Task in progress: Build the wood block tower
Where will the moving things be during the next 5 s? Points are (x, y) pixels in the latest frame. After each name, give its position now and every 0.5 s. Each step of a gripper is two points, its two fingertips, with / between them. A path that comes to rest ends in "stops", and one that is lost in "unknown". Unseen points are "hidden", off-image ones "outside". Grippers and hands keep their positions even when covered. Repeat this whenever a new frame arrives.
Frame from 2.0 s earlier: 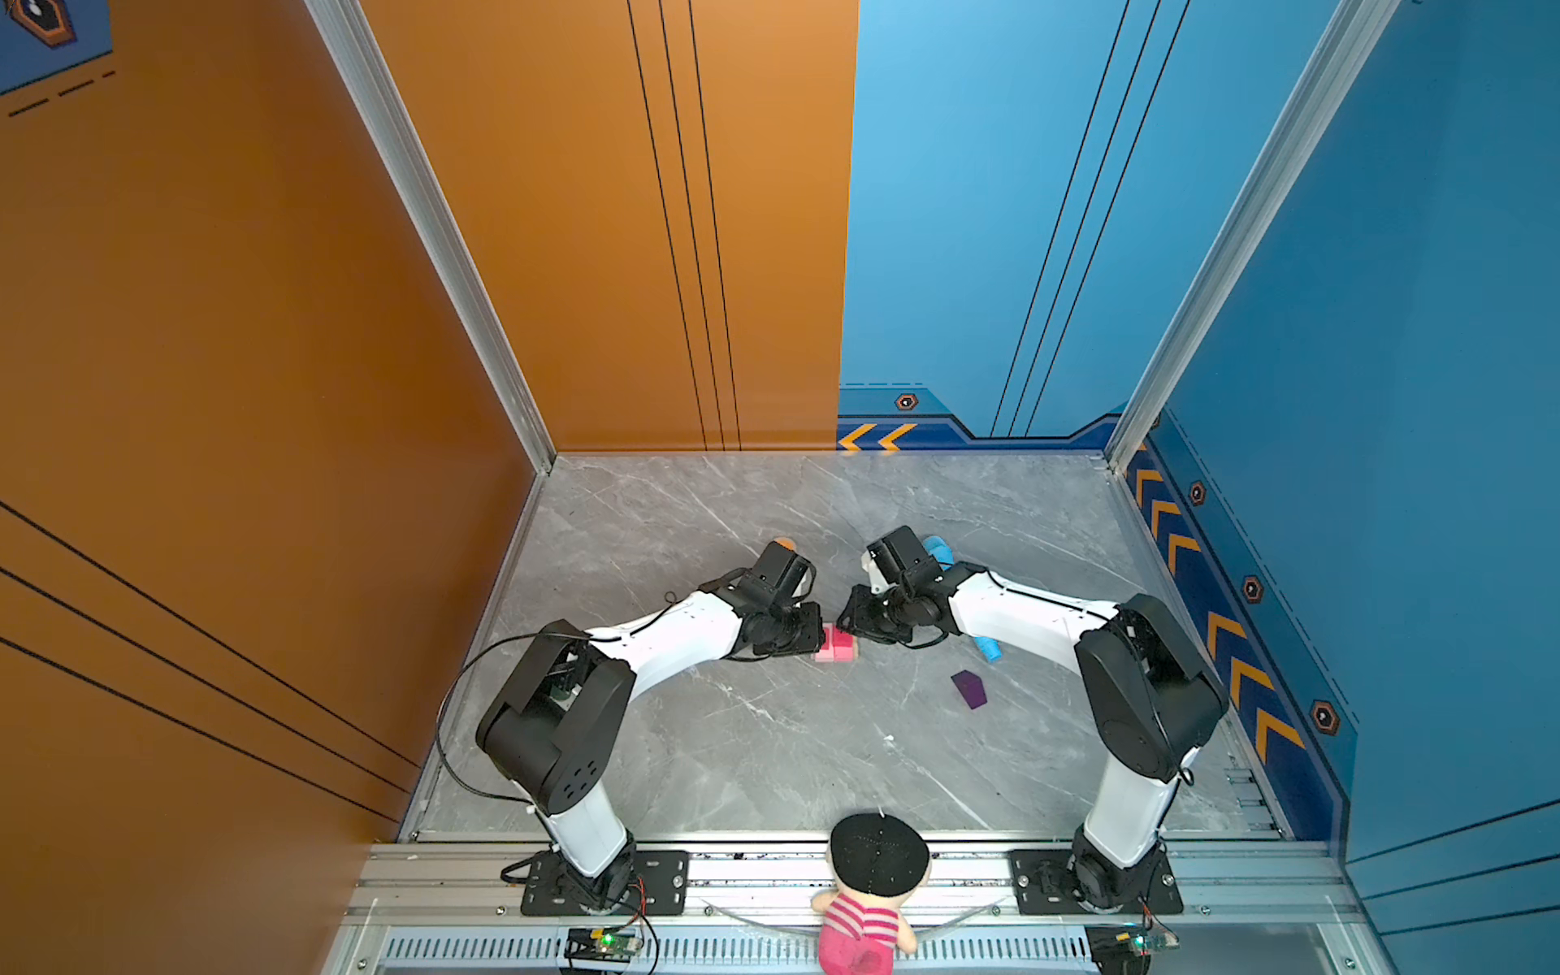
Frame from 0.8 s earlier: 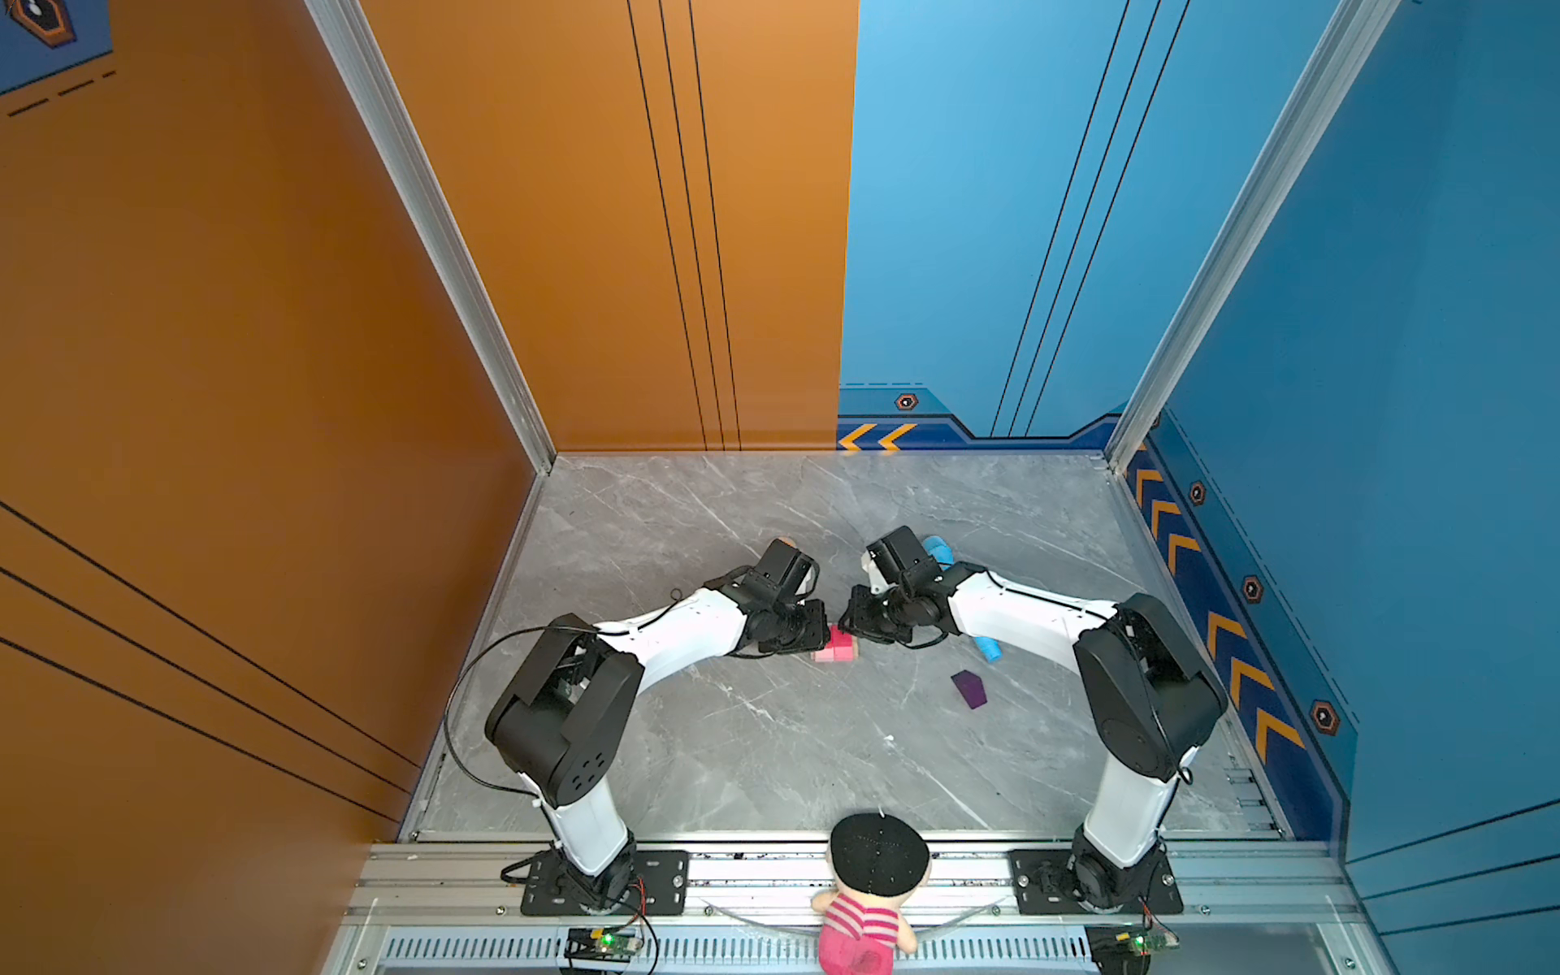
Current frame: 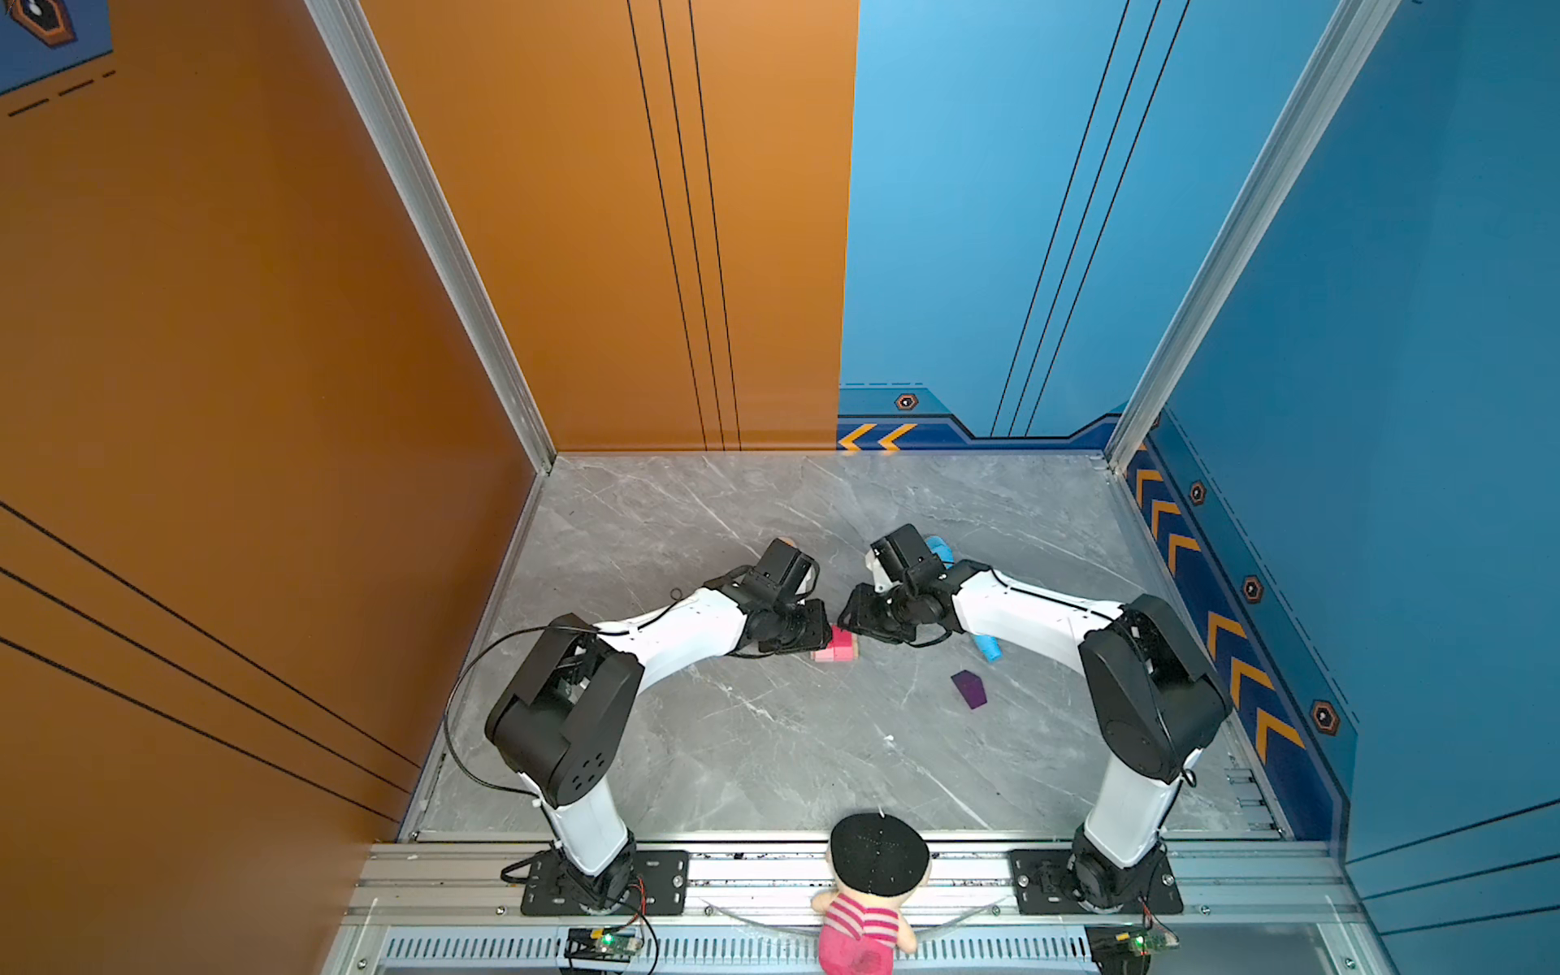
robot's left gripper: (811, 639)/(831, 636) (808, 631)/(828, 628) (807, 628)/(824, 625) (806, 631)/(824, 628) (806, 637)/(824, 634) (810, 632)/(827, 629) (815, 634)/(832, 631) (814, 634)/(832, 631) (805, 624)/(827, 621) (756, 613)/(790, 613) (737, 638)/(780, 643)
robot's right gripper: (839, 622)/(860, 628) (845, 597)/(845, 597) (839, 609)/(839, 609) (836, 611)/(836, 611) (836, 611)/(836, 611) (836, 612)/(836, 612) (840, 617)/(841, 617) (843, 619)/(843, 619) (844, 600)/(849, 601) (873, 598)/(887, 601) (913, 603)/(937, 611)

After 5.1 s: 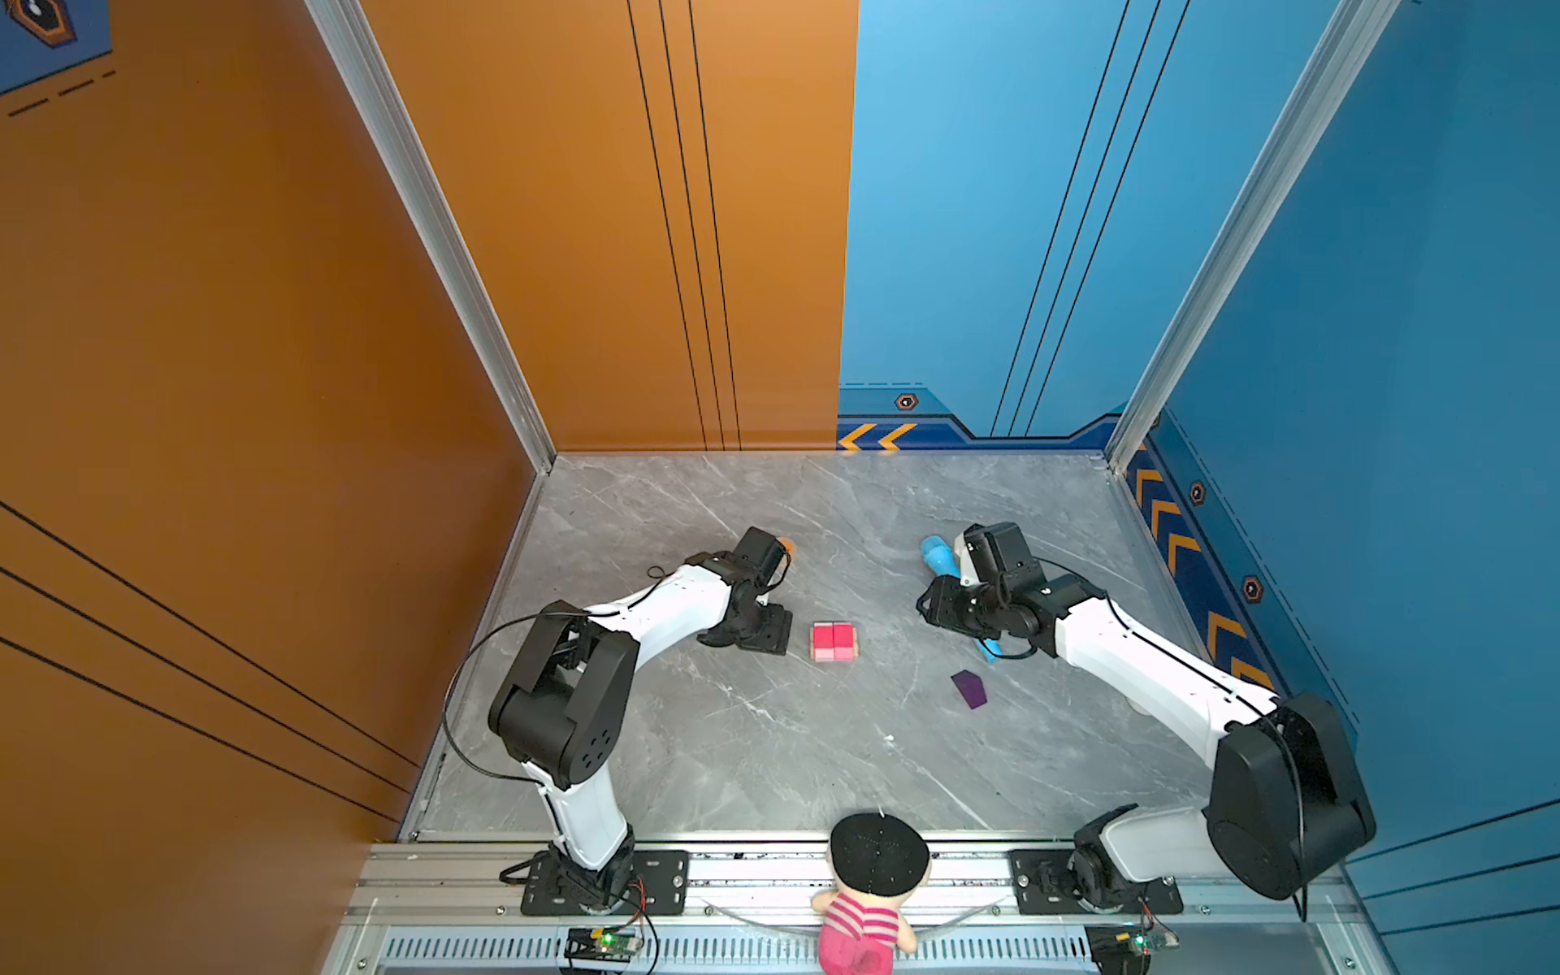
robot's left gripper: (737, 638)/(781, 644) (739, 631)/(780, 637) (744, 628)/(780, 634) (743, 629)/(778, 635) (746, 612)/(782, 614) (781, 599)/(819, 601) (807, 618)/(844, 620) (810, 624)/(847, 624) stops
robot's right gripper: (918, 605)/(942, 613) (925, 607)/(949, 615) (926, 609)/(950, 617) (927, 610)/(950, 618) (930, 610)/(953, 619) (936, 615)/(958, 624) (944, 616)/(966, 626) stops

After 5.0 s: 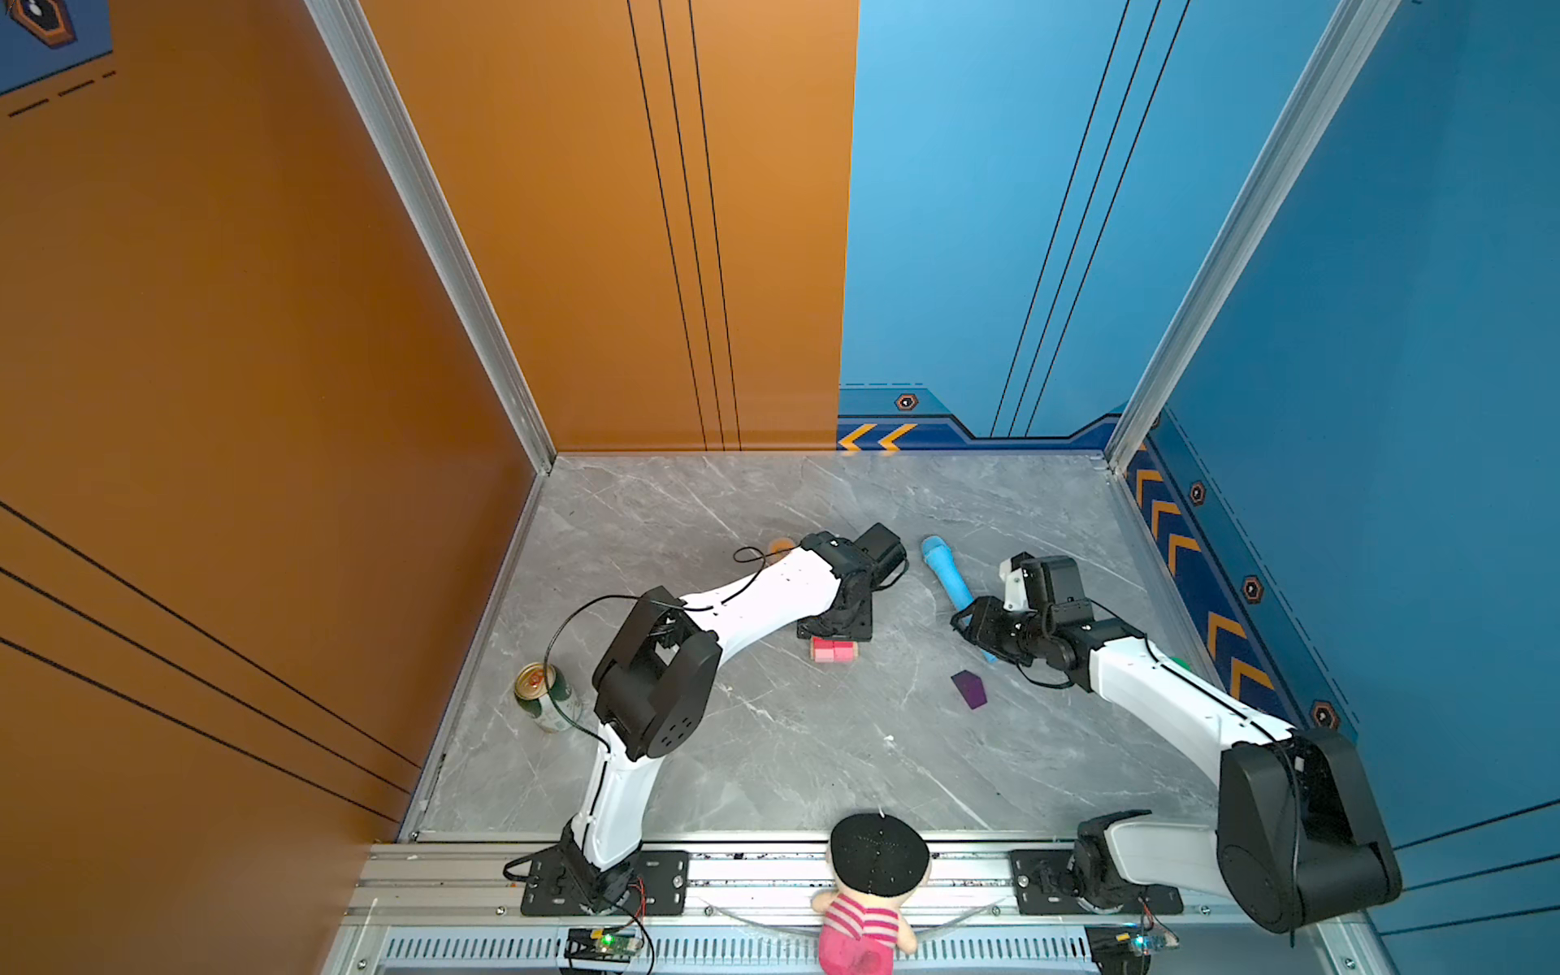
robot's left gripper: (816, 630)/(852, 631) (816, 631)/(853, 631) (817, 631)/(854, 632) (816, 633)/(856, 634) (813, 633)/(859, 634) (810, 610)/(861, 612) (798, 602)/(798, 602) (781, 624)/(781, 624) (782, 625)/(783, 625) (789, 634)/(789, 634) (794, 632)/(794, 632)
robot's right gripper: (953, 621)/(973, 632) (954, 620)/(974, 631) (954, 620)/(974, 631) (954, 620)/(975, 631) (956, 620)/(976, 631) (956, 615)/(971, 623) (914, 649)/(914, 649) (882, 654)/(882, 654) (862, 642)/(862, 642) stops

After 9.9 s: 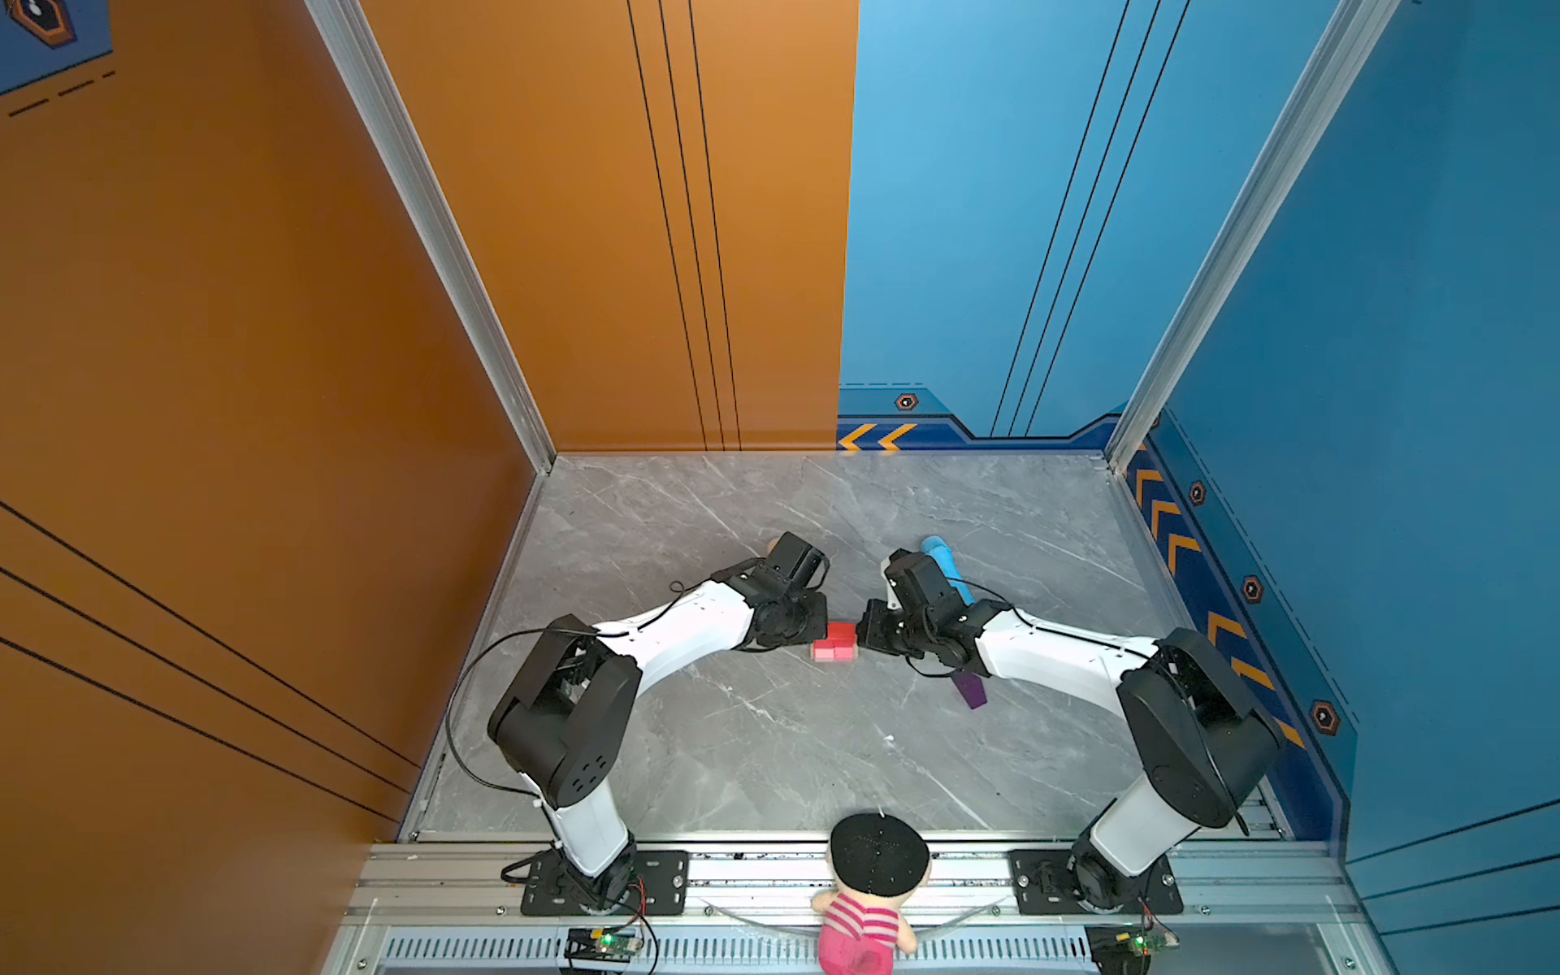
robot's left gripper: (814, 629)/(815, 629) (814, 629)/(815, 629) (814, 629)/(814, 629) (813, 629)/(815, 629) (810, 628)/(815, 628) (811, 628)/(814, 628) (807, 628)/(811, 628) (800, 610)/(805, 610) (814, 611)/(826, 612) (853, 630)/(874, 636) (865, 635)/(898, 646)
robot's right gripper: (858, 630)/(858, 630) (857, 630)/(858, 630) (856, 629)/(856, 629) (856, 630)/(857, 630) (857, 629)/(857, 629) (856, 630)/(857, 630) (856, 628)/(856, 628) (875, 617)/(876, 617) (937, 623)/(946, 626) (979, 670)/(1011, 682) (978, 687)/(1026, 706)

